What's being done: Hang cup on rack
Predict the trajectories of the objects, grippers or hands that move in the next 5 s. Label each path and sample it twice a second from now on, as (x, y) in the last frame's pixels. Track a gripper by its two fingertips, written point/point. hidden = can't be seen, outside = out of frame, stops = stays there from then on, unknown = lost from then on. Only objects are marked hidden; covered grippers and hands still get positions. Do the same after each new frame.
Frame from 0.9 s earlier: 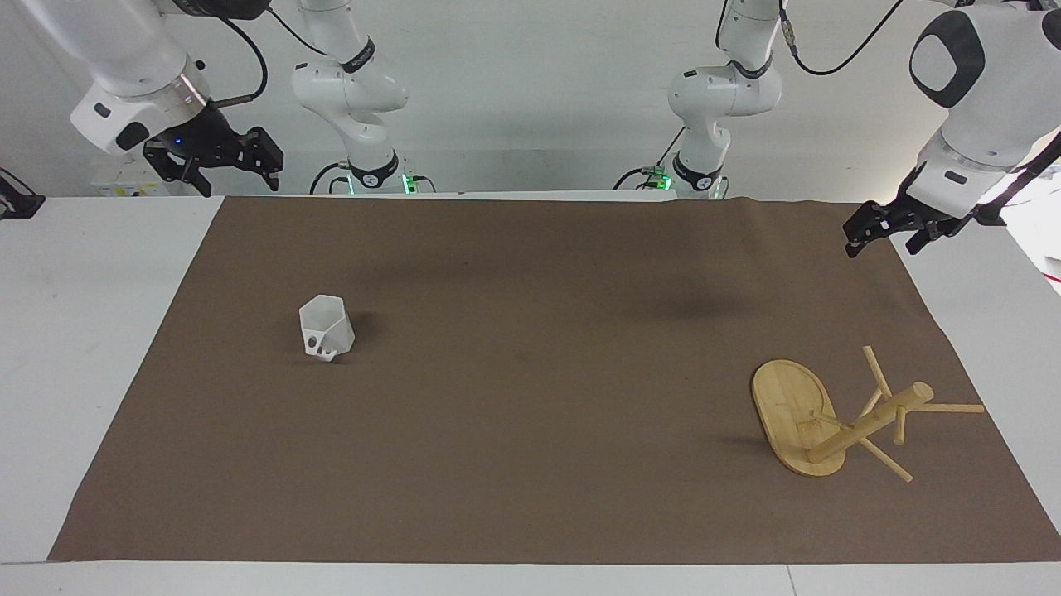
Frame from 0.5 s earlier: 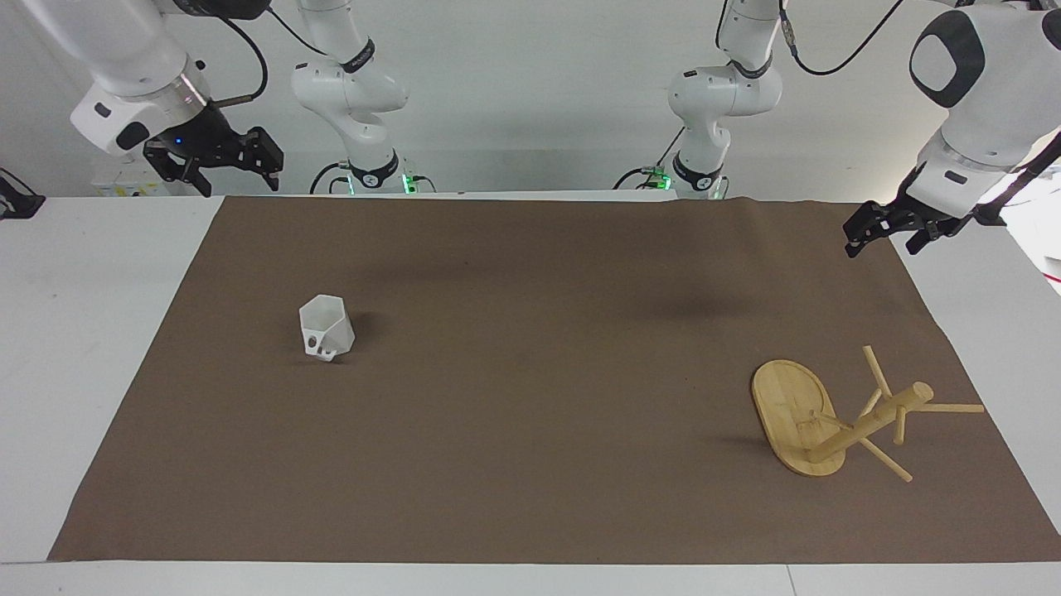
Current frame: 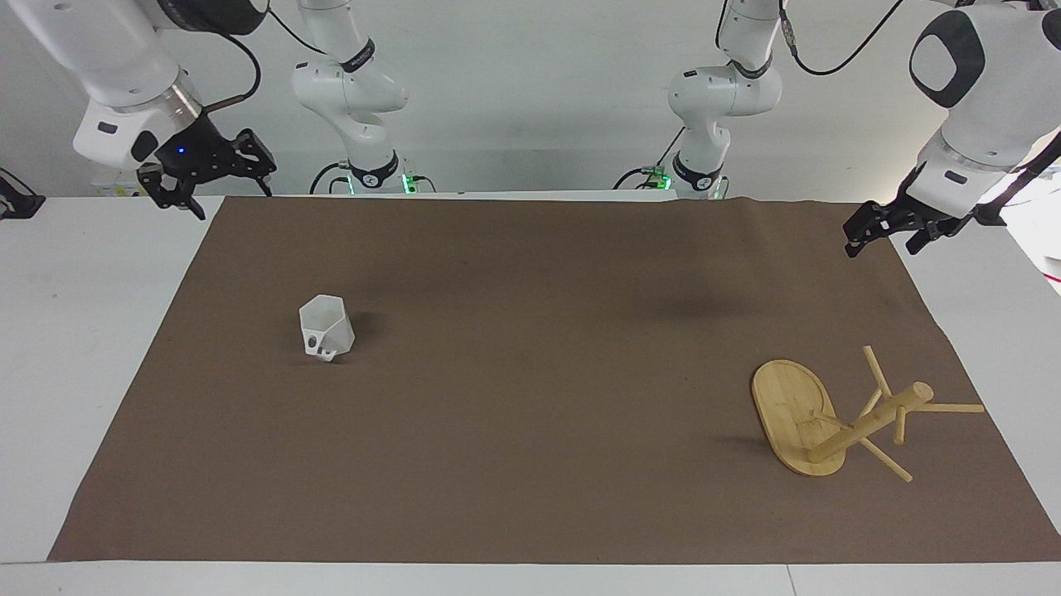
white faceted cup: (327, 328) (327, 328) (327, 328) (327, 328) (327, 328) (328, 328) (331, 325) (377, 322) (524, 311) (570, 291) (585, 291)
robot's left gripper: (854, 252)/(910, 248) (854, 252)/(910, 248) (851, 250)/(907, 247) (836, 249)/(891, 249) (833, 249)/(888, 249) (833, 249)/(889, 249) (833, 249)/(888, 249) (823, 249)/(877, 247) (749, 252)/(799, 241) (654, 248)/(701, 233) (601, 287)/(646, 269)
robot's right gripper: (207, 211)/(269, 191) (203, 296)/(237, 251) (242, 342)/(256, 299) (299, 346)/(308, 306) (317, 348)/(325, 308) (327, 348)/(335, 309) (344, 346)/(349, 308) (388, 344)/(389, 311) (529, 337)/(532, 299) (575, 316)/(581, 279) (586, 315)/(593, 279)

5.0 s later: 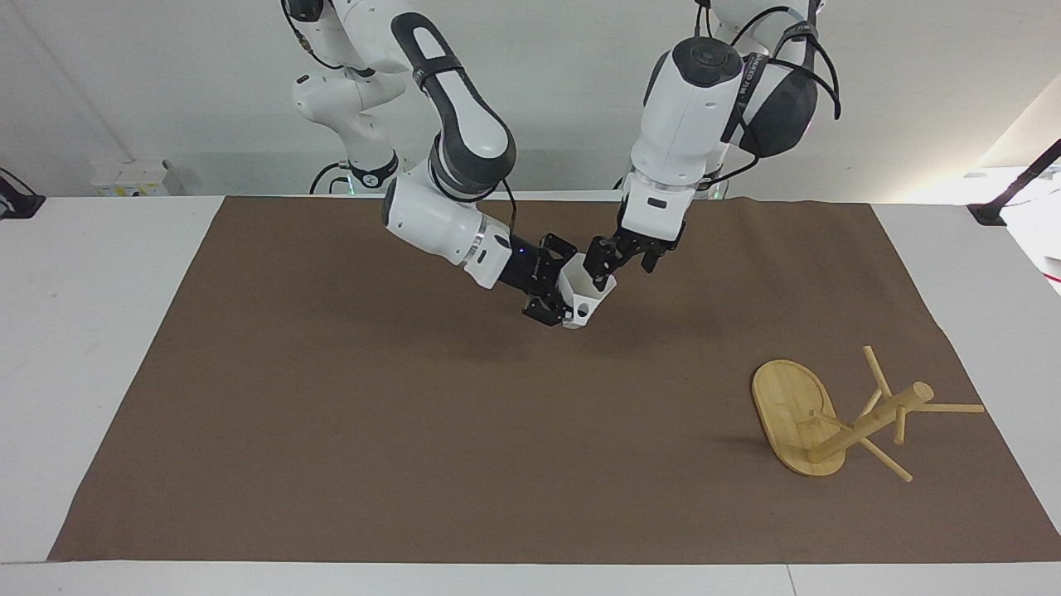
white faceted cup: (585, 291) (583, 293) (584, 297) (604, 314) (661, 354) (739, 385) (786, 402) (784, 411) (790, 412) (807, 426) (816, 432)
robot's left gripper: (600, 288)/(645, 270) (597, 294)/(619, 285) (603, 290)/(607, 288) (616, 295)/(618, 294) (692, 340)/(694, 339) (752, 361)/(752, 360) (796, 376)/(795, 375) (789, 386)/(788, 385) (796, 386)/(795, 385) (807, 386)/(805, 383) (832, 382)/(815, 357)
robot's right gripper: (586, 316)/(593, 279) (585, 317)/(592, 280) (584, 319)/(591, 282) (557, 317)/(565, 271) (390, 325)/(396, 278) (274, 321)/(284, 276) (192, 285)/(229, 241) (178, 210)/(241, 186) (199, 199)/(262, 192) stops

